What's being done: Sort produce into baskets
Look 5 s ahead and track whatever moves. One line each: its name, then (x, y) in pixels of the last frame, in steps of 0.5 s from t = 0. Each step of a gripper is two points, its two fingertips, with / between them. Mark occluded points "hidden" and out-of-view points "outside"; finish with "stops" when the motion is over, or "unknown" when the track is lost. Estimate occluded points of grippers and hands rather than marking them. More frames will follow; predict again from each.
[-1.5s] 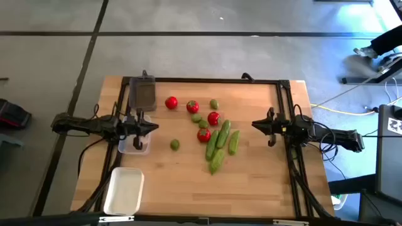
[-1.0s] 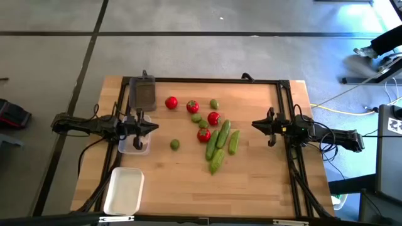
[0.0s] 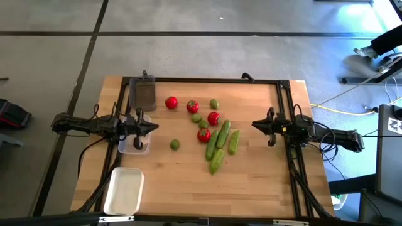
short light green cucumber: (234, 143) (234, 143) (234, 143) (234, 143) (234, 143) (234, 143) (234, 143) (239, 141) (241, 140) (236, 123) (227, 108)
robot's left gripper: (158, 126)/(158, 127) (156, 120)/(156, 121) (153, 117)/(153, 118) (150, 109)/(150, 109) (151, 109)/(151, 110) (151, 110)/(151, 110) (151, 110)/(151, 110) (151, 110)/(151, 110) (150, 106)/(151, 108) (147, 101)/(150, 109) (154, 95)/(158, 103)
robot's right gripper: (253, 124)/(253, 123) (255, 113)/(256, 112) (257, 109)/(257, 108) (251, 115)/(254, 109) (239, 117)/(244, 110) (237, 136)/(243, 131) (233, 139)/(239, 135) (231, 139)/(237, 135) (235, 139)/(237, 136) (230, 123)/(231, 119) (218, 107)/(219, 102)

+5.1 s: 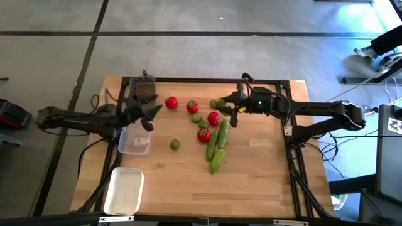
short light green cucumber: (225, 105) (217, 112) (209, 118) (201, 123) (198, 124) (197, 125) (189, 118) (179, 109) (168, 99) (155, 90) hidden
robot's left gripper: (160, 96)/(164, 105) (187, 109)/(189, 119) (196, 117)/(197, 126) (197, 123)/(197, 133) (199, 124)/(198, 134) (198, 126)/(198, 132) (197, 121)/(198, 128) (188, 118)/(190, 124) (168, 104)/(172, 109) (151, 92)/(155, 96) (142, 92)/(147, 96)
robot's right gripper: (217, 106)/(218, 101) (200, 109)/(200, 104) (196, 119)/(195, 113) (195, 121)/(195, 115) (188, 125)/(187, 119) (189, 127)/(188, 116) (212, 127)/(214, 116) (232, 123)/(238, 115) (237, 125)/(245, 118) stops

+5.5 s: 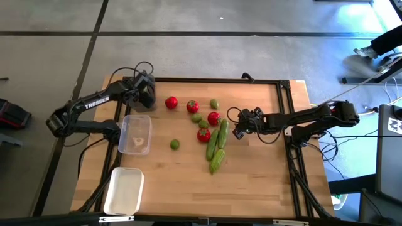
long green cucumber: (223, 134) (223, 134) (223, 134) (223, 134) (223, 134) (225, 133) (229, 131) (231, 130) (230, 128) (224, 126) (218, 123)
robot's left gripper: (138, 92)/(143, 96) (137, 94)/(144, 98) (141, 90)/(149, 95) (159, 92)/(165, 100) (165, 96)/(170, 104) (166, 95)/(171, 102) (165, 95)/(171, 102) (166, 94)/(171, 103) (170, 95)/(175, 104) (187, 104)/(189, 115) (200, 109)/(202, 120)
robot's right gripper: (235, 124)/(243, 117) (236, 122)/(243, 116) (233, 123)/(239, 116) (224, 137)/(227, 127) (222, 133)/(228, 125) (221, 131)/(229, 126) (228, 132)/(235, 126) (232, 133)/(235, 128) (232, 129)/(235, 124) (219, 123)/(222, 118) (214, 123)/(217, 117)

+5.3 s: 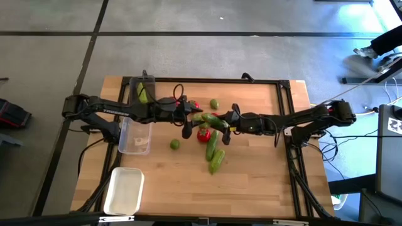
long green cucumber: (215, 121) (213, 122) (211, 121) (207, 118) (195, 111) (173, 101) (151, 92) hidden hidden (148, 94) hidden
robot's left gripper: (203, 111)/(205, 122) (207, 114)/(207, 124) (207, 112)/(207, 123) (208, 114)/(207, 121) (202, 111)/(202, 118) (174, 93)/(177, 99) (148, 86)/(153, 90) (143, 90)/(149, 92) (141, 90)/(150, 94) (146, 81)/(154, 86) (163, 96)/(168, 103)
robot's right gripper: (212, 124)/(214, 118) (210, 124)/(211, 118) (207, 123)/(209, 117) (207, 122)/(209, 116) (215, 125)/(219, 113) (233, 124)/(241, 115) (236, 128)/(244, 120) (236, 130)/(244, 122) (236, 130)/(244, 122) (235, 129)/(243, 121) (227, 132)/(232, 123)

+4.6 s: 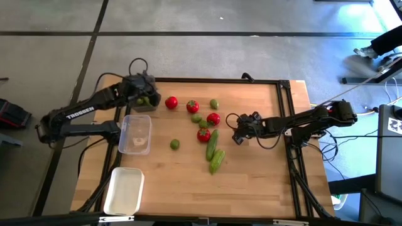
dark green cucumber: (212, 145) (212, 145) (212, 145) (212, 145) (209, 145) (209, 144) (208, 137) (206, 130) (203, 122) (197, 116) (191, 109)
robot's left gripper: (150, 83)/(158, 89) (165, 100)/(169, 107) (177, 112)/(179, 120) (182, 116)/(185, 124) (182, 116)/(185, 124) (182, 116)/(185, 124) (187, 113)/(189, 122) (192, 118)/(193, 128) (195, 116)/(196, 126) (195, 118)/(196, 124) (189, 112)/(190, 118)
robot's right gripper: (234, 129)/(241, 122) (226, 134)/(231, 124) (221, 141)/(223, 130) (216, 143)/(217, 131) (213, 146)/(211, 135) (215, 145)/(214, 136) (217, 138)/(217, 135) (215, 128)/(216, 124) (210, 125)/(210, 121) (208, 124)/(209, 120) (222, 132)/(223, 123)

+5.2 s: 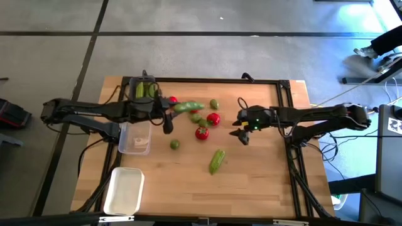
dark green cucumber: (188, 107) (164, 96) (144, 90) (143, 91) (146, 93) (150, 94) stops
robot's left gripper: (181, 104)/(183, 111) (157, 88)/(162, 93) (142, 87)/(148, 90) (138, 89)/(144, 92) (137, 89)/(145, 92) (141, 88)/(150, 92) (168, 98)/(173, 105) (177, 117)/(180, 125) (179, 128)/(181, 136) (178, 129)/(181, 137) (175, 138)/(178, 146)
robot's right gripper: (230, 133)/(233, 125) (242, 130)/(247, 124) (240, 130)/(246, 125) (240, 130)/(246, 124) (240, 130)/(246, 124) (240, 130)/(246, 124) (240, 129)/(246, 124) (237, 129)/(242, 122) (237, 129)/(242, 123) (233, 127)/(237, 120) (233, 126)/(237, 118)

